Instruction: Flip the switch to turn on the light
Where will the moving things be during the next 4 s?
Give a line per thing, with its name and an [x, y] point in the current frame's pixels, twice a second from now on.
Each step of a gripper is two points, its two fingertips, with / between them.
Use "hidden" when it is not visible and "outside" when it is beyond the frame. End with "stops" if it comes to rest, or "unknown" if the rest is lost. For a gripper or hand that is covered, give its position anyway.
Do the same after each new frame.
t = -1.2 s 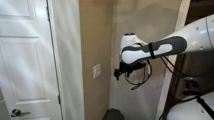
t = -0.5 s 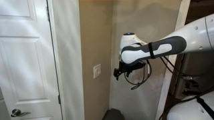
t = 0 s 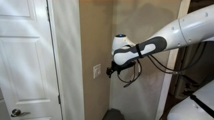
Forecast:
black robot gripper: [107, 73]/[108, 72] [101, 71]/[102, 71] [97, 70]/[98, 70] [96, 69]/[97, 69] [96, 69]/[97, 68] [95, 67]/[96, 66] [95, 66]/[96, 65] stops

